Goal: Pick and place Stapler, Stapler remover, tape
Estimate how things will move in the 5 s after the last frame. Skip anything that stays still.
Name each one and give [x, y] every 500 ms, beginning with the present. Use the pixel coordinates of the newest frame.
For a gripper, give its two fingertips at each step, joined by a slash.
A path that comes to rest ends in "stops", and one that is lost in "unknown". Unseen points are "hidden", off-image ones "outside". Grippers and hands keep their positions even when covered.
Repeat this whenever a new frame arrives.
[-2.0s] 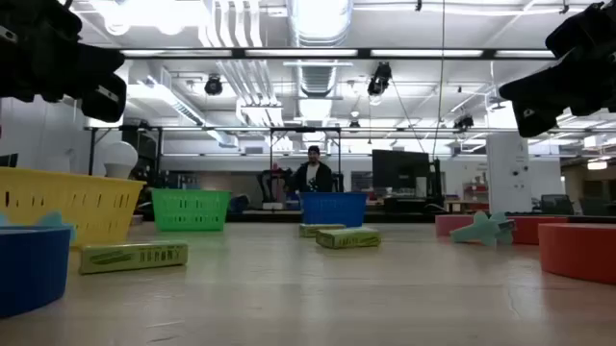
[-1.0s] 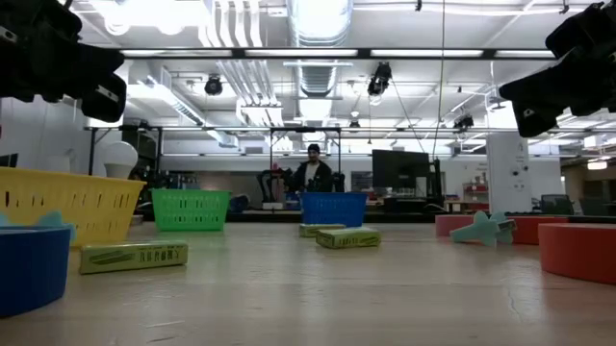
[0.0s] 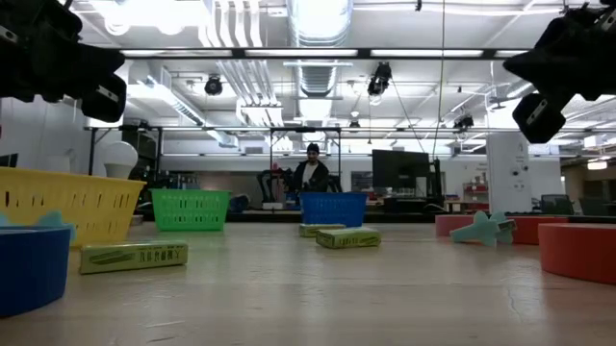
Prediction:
pale red tape roll: [462, 226] [462, 226] [462, 226] [462, 226] [462, 226] [459, 218] [396, 157] [345, 150] [334, 191] hidden hidden
robot's right gripper: [504, 70]/[504, 70] [475, 149]/[476, 159] [449, 171]/[461, 183] [446, 203]/[460, 209] [461, 223]/[472, 224] [456, 218]/[459, 218] [394, 155]/[397, 156] [343, 154]/[346, 155] [337, 193]/[340, 194] [333, 202]/[336, 202] [335, 177]/[345, 178]

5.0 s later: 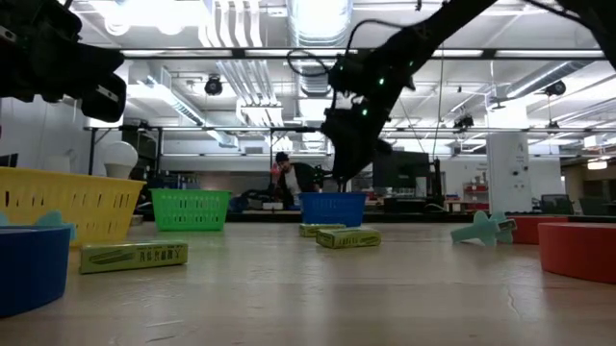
red tape roll: [534, 230] [534, 230] [534, 230] [534, 230] [534, 230] [534, 230] [521, 221] [508, 212] [480, 184] [440, 145] [413, 128]
robot's right gripper: [335, 177]/[345, 178] [372, 139]/[380, 144] [458, 157]/[461, 165] [511, 186]/[511, 193] [526, 202]/[526, 207] [523, 222]/[524, 224] [527, 236]/[526, 236] [516, 226]/[516, 226] [467, 184]/[467, 184] [436, 145]/[436, 146] [408, 133]/[409, 134]

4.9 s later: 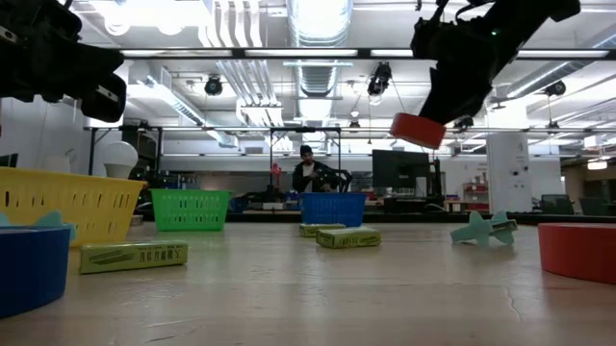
red tape roll: [418, 131] [394, 119] [384, 136] [377, 132] [369, 129] [368, 129] [355, 116] [339, 144] [327, 175] [327, 188] [325, 198]
robot's right gripper: [413, 135]/[414, 136] [391, 122]/[393, 123] [383, 140]/[385, 141] [379, 145]/[380, 146] [369, 132]/[370, 133] [368, 132]/[370, 133] [357, 120]/[359, 120] [342, 145]/[344, 146] [328, 179]/[330, 179] [330, 192]/[333, 192] [328, 192]/[334, 192]

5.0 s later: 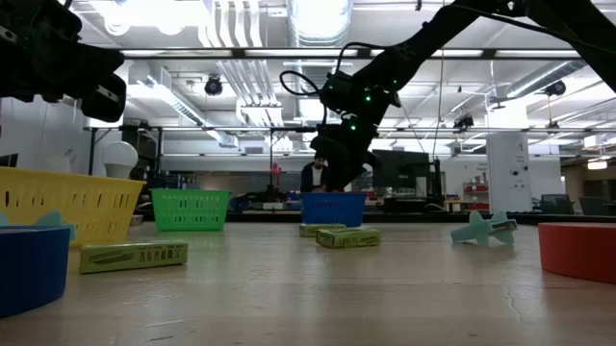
red tape roll: [592, 253] [592, 253] [592, 253] [592, 253] [592, 253] [592, 253] [592, 253] [593, 251] [595, 247] [597, 244] [558, 214]
robot's right gripper: [328, 192]/[334, 192] [323, 153]/[333, 156] [324, 173]/[331, 174] [331, 186]/[335, 185] [346, 159]/[346, 159] [401, 122]/[401, 122] [464, 132]/[460, 139] [554, 158]/[518, 178] outside/[569, 230] [613, 249]/[579, 250] [551, 231]/[544, 232]

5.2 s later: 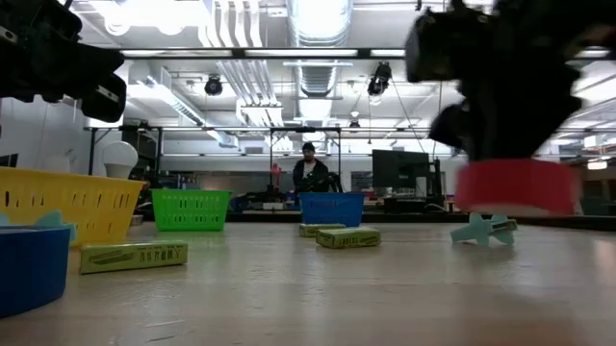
red tape roll: [517, 187] [354, 136] [331, 144] [338, 180] [341, 186] [339, 194] hidden hidden hidden hidden hidden
robot's right gripper: [483, 196]/[477, 198] [348, 141]/[347, 141] [332, 144]/[333, 144] [339, 177]/[341, 177] [341, 186]/[342, 185] [340, 186]/[344, 184] [335, 184]/[343, 181] [319, 169]/[323, 169] [357, 148]/[358, 151] [397, 127]/[397, 128] [448, 67]/[448, 67]

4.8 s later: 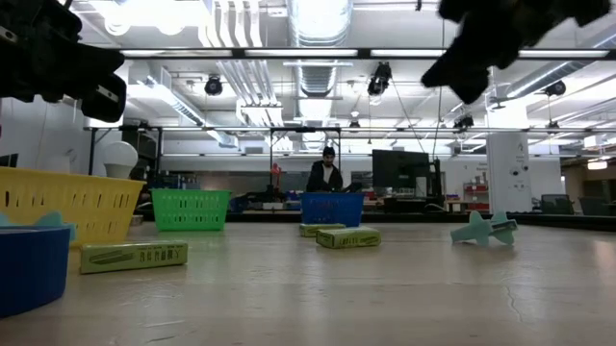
robot's left gripper: [119, 70]/[117, 69] [119, 70]/[117, 69] [119, 70]/[117, 69] [119, 70]/[117, 69] [138, 6]/[137, 4] [178, 40]/[177, 36] [232, 63]/[235, 39] [186, 87]/[194, 56] [75, 179]/[69, 162] [82, 192]/[75, 187] [56, 213]/[45, 212]
robot's right gripper: [426, 83]/[426, 83] [476, 66]/[476, 66] [499, 81]/[499, 81] [525, 76]/[525, 76] [514, 108]/[514, 108] [525, 78]/[525, 78] [501, 123]/[501, 123] [504, 134]/[504, 134] stops

